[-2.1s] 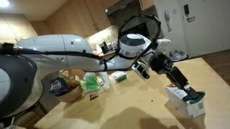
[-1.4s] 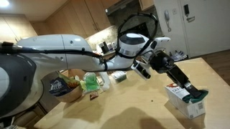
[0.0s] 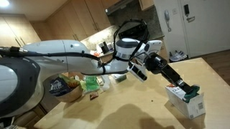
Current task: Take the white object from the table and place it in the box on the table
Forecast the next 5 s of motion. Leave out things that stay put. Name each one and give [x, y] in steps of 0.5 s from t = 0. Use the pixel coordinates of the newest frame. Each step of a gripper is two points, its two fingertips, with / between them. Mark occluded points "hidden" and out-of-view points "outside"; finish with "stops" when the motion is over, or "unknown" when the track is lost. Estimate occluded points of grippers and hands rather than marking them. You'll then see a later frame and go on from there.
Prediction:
green tea packet: [192, 92] [193, 92] [193, 92] [192, 93] [192, 95] [195, 98] [195, 97] [194, 91] [194, 91] [194, 91] [192, 87]
gripper: [192, 92]/[192, 92] [193, 91]/[193, 91] [194, 92]/[194, 92] [192, 92]/[192, 92] [193, 94]/[193, 94] [196, 99]/[196, 100] [196, 98]/[196, 98] [194, 91]/[194, 91] [194, 91]/[194, 91] [194, 91]/[194, 91] [193, 89]/[193, 89]

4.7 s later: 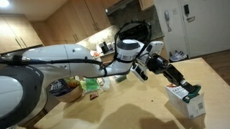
green tea packet: [194, 91] [190, 83] [189, 77] [189, 78] [189, 78] [190, 80] [190, 81] [191, 80] [192, 78] [192, 82] [194, 87]
gripper: [194, 91]/[194, 91] [190, 84]/[190, 84] [189, 78]/[189, 78] [189, 78]/[189, 79] [189, 78]/[189, 79] [189, 79]/[189, 79] [190, 81]/[190, 81] [190, 83]/[190, 84] [192, 78]/[192, 78] [191, 82]/[191, 82] [194, 87]/[194, 87]

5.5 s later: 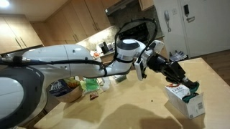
green tea packet: [194, 87] [193, 92] [196, 96] [197, 97] [196, 99] [195, 100] [193, 100] [192, 99] [192, 99] [191, 100] [189, 101]
gripper: [194, 87]/[194, 88] [194, 92]/[193, 92] [197, 96]/[196, 96] [197, 97]/[197, 97] [197, 100]/[196, 100] [195, 102]/[195, 102] [192, 102]/[192, 102] [191, 98]/[191, 98] [192, 99]/[192, 99] [191, 100]/[191, 100] [187, 102]/[187, 102]

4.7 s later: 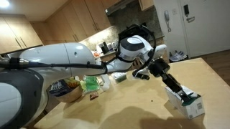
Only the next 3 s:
green tea packet: [190, 101] [187, 101] [186, 100] stops
gripper: [189, 101]/[189, 101] [186, 102]/[185, 101] [184, 100]/[181, 99] [183, 93]/[180, 94] [184, 67]/[176, 71] [180, 63]/[167, 68] [174, 59]/[161, 66]

